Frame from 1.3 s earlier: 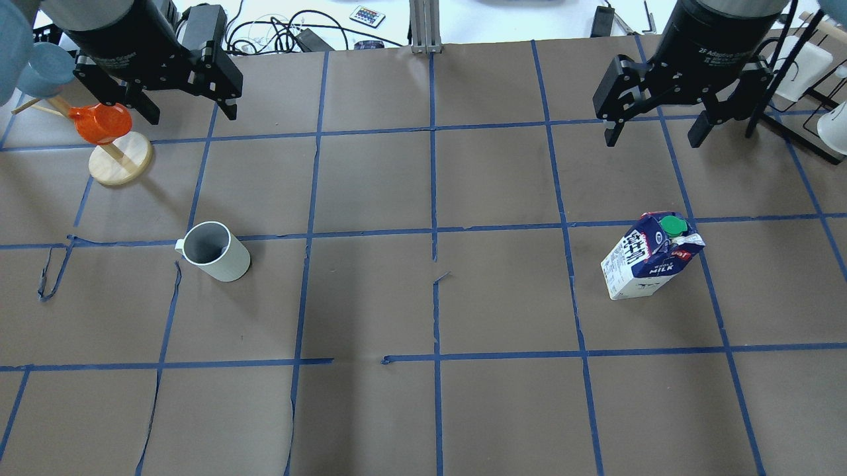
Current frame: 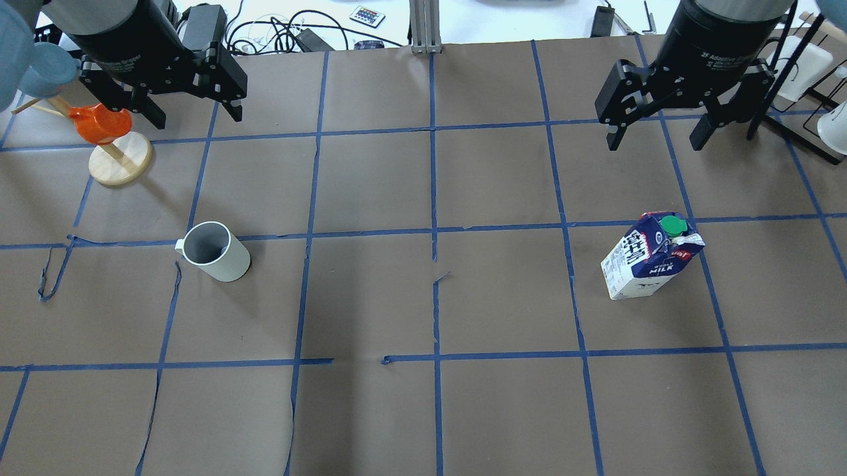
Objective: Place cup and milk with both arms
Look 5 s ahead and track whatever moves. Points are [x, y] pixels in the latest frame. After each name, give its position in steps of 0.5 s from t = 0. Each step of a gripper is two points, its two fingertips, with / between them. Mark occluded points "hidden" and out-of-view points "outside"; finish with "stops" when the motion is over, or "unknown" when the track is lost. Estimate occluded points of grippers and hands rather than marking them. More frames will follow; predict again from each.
white mug: [216, 251] [216, 251] [216, 251] [216, 251] [216, 251] [216, 251] [216, 251] [216, 251] [222, 245] [290, 205] [364, 171]
robot's left gripper: [168, 126]/[238, 118] [173, 133]/[241, 125] [174, 135]/[243, 127] [181, 154]/[248, 146] [194, 193]/[258, 187] [198, 240]/[250, 239] [206, 252]/[255, 253] [227, 251]/[243, 251] [245, 237]/[247, 237] [311, 196]/[314, 195] [394, 153]/[396, 152]
robot's right gripper: [615, 145]/[692, 145] [619, 149]/[695, 150] [620, 153]/[697, 154] [620, 156]/[697, 157] [627, 156]/[703, 157] [655, 169]/[729, 165] [656, 199]/[719, 193] [641, 224]/[700, 219] [638, 235]/[695, 229] [642, 238]/[693, 233] [656, 237]/[685, 235]

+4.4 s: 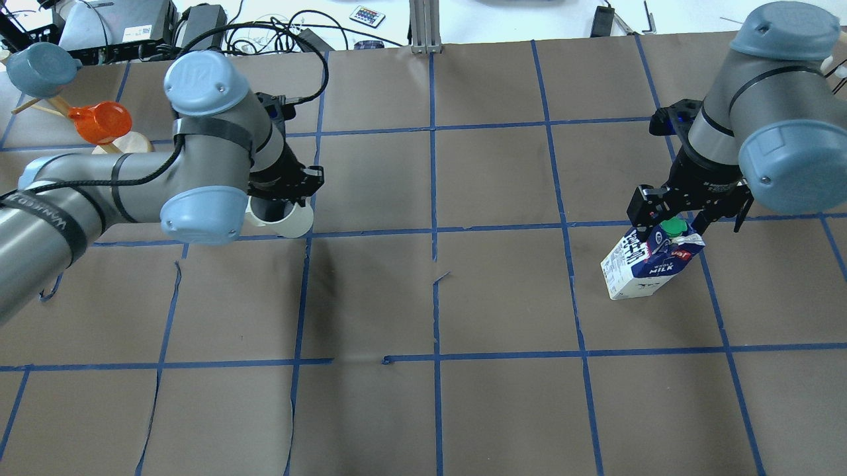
white mug: [279, 210] [353, 176] [400, 162] [426, 158] [431, 162] [436, 166] stops
blue and white milk carton: [650, 257] [650, 257] [657, 245] [652, 226] [631, 199] [609, 172] [576, 157] [536, 153] [504, 150] [497, 151] [495, 151]
robot's left gripper: [299, 202]/[302, 201] [383, 158]/[385, 158] [437, 136]/[439, 135] [446, 151]/[448, 151] [435, 149]/[461, 141] [372, 122]/[424, 111] [288, 137]/[349, 129] [226, 162]/[289, 154] [207, 136]/[270, 131] [203, 141]/[268, 137] [201, 142]/[266, 138]
robot's right gripper: [641, 237]/[693, 233] [654, 238]/[686, 235] [662, 227]/[686, 225] [669, 193]/[694, 192] [653, 164]/[677, 164] [609, 138]/[633, 139] [553, 123]/[576, 124] [515, 121]/[537, 123] [502, 123]/[523, 125] [493, 126]/[515, 128] [485, 117]/[537, 121]

